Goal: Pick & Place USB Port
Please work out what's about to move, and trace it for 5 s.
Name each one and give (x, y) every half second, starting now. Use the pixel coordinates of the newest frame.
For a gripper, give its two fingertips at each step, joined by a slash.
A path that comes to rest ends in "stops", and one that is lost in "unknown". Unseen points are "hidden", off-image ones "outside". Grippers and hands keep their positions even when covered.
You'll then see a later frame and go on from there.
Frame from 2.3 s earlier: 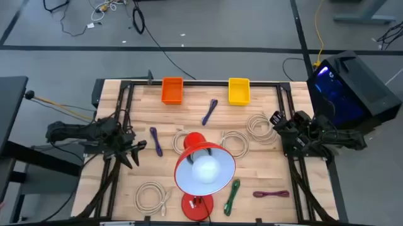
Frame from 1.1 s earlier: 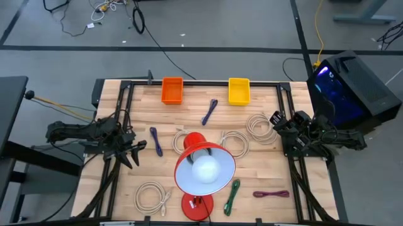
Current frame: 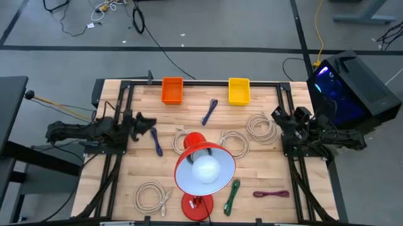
robot's left gripper: (157, 118)/(156, 120) (151, 106)/(151, 107) (151, 106)/(151, 107) (150, 104)/(150, 104) (153, 108)/(152, 108) (153, 108)/(152, 108) (155, 113)/(154, 114) (157, 117)/(155, 118) stops
robot's right gripper: (276, 117)/(273, 113) (279, 102)/(277, 99) (290, 89)/(289, 88) (249, 87)/(251, 83) (212, 107)/(213, 101) (196, 114)/(200, 109) (197, 107)/(203, 106) (201, 115)/(207, 115) (205, 111)/(211, 111) (209, 115)/(216, 114) (208, 116)/(214, 115)

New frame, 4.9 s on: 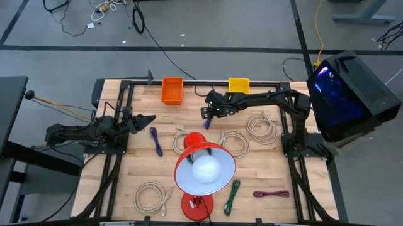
purple bundled cable: (211, 116) (211, 116) (211, 116) (221, 103) (232, 90) (242, 78) (238, 80) (236, 82) (236, 85) stops
robot's right gripper: (208, 115)/(215, 114) (207, 120)/(213, 120) (207, 121)/(212, 122) (208, 124)/(208, 124) (216, 110)/(216, 110) (245, 89)/(245, 89) (247, 84)/(247, 84) (238, 89)/(238, 89) (242, 89)/(243, 89) (239, 91)/(242, 89) (231, 114)/(234, 109)

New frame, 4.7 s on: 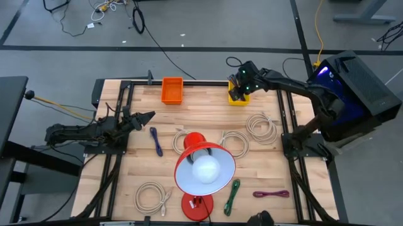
white coiled cable: (261, 128) (261, 128) (262, 128) (263, 128) (263, 128) (249, 107) (220, 89) (199, 94) (202, 99) (203, 95) (204, 92)
robot's left gripper: (155, 112)/(156, 113) (156, 113)/(156, 114) (156, 114)/(157, 115) (156, 114)/(157, 115) (156, 113)/(156, 114) (156, 114)/(156, 114) (153, 108)/(152, 109) (177, 103)/(178, 105) (194, 96)/(195, 99) (196, 99)/(197, 101) (198, 98)/(199, 100)
robot's right gripper: (231, 94)/(235, 92) (236, 120)/(239, 115) (253, 138)/(255, 134) (252, 139)/(255, 132) (256, 138)/(257, 137) (237, 116)/(238, 116) (210, 105)/(210, 105) (195, 111)/(195, 110) (199, 116)/(199, 115) (200, 109)/(200, 109) (199, 110)/(199, 110)

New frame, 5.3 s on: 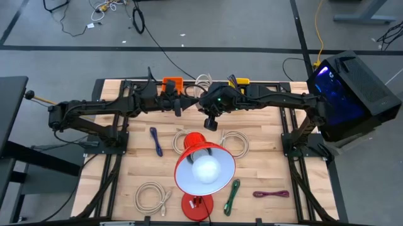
white coiled cable: (204, 92) (193, 87) (182, 82) (172, 78) (172, 79) (172, 81) (172, 82) (172, 84) (172, 85) (171, 85) (169, 85)
robot's left gripper: (199, 98)/(199, 99) (196, 98)/(197, 98) (185, 91)/(186, 91) (173, 79)/(174, 79) (172, 78)/(173, 79) (176, 75)/(176, 76) (175, 85)/(175, 86) (169, 88)/(172, 88) (169, 91)/(171, 91) (161, 90)/(163, 90) (162, 105)/(164, 106)
robot's right gripper: (199, 111)/(199, 110) (199, 111)/(199, 107) (204, 106)/(206, 99) (205, 106)/(207, 100) (205, 105)/(207, 99) stops

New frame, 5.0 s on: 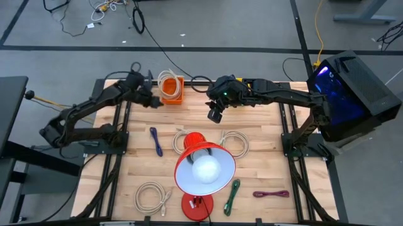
purple bundled cable: (156, 141) (156, 141) (156, 141) (158, 138) (159, 135) (161, 132) (175, 105) (179, 105) (182, 104) (183, 102) (184, 100)
robot's left gripper: (162, 105)/(164, 106) (150, 131)/(153, 131) (151, 137)/(155, 137) (155, 144)/(159, 145) (161, 146)/(162, 147) (162, 134)/(162, 134) (178, 112)/(178, 112) (184, 110)/(184, 110) (185, 108)/(185, 109) (187, 109)/(188, 110) (187, 109)/(188, 113)
robot's right gripper: (206, 103)/(209, 97) (208, 103)/(210, 97) (208, 104)/(210, 97) (211, 106)/(212, 99) (210, 107)/(212, 100) (205, 105)/(207, 98) (190, 106)/(190, 100) (185, 106)/(185, 100) (183, 106)/(183, 102) (184, 103)/(185, 103) (186, 98)/(186, 97)

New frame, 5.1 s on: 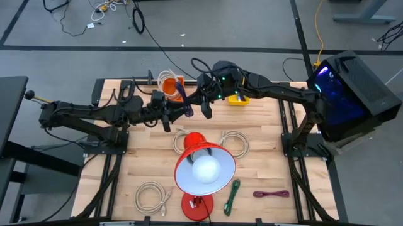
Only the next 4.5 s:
purple bundled cable: (184, 99) (200, 82) (225, 77) (234, 82) (241, 86) (241, 87) (238, 88) stops
robot's right gripper: (187, 96)/(187, 96) (204, 83)/(204, 83) (227, 80)/(227, 80) (241, 85)/(241, 85) (242, 88)/(242, 88) (242, 89)/(243, 88) (232, 92)/(235, 90) (217, 120)/(217, 116) (234, 140)/(236, 136) (239, 139)/(244, 132)

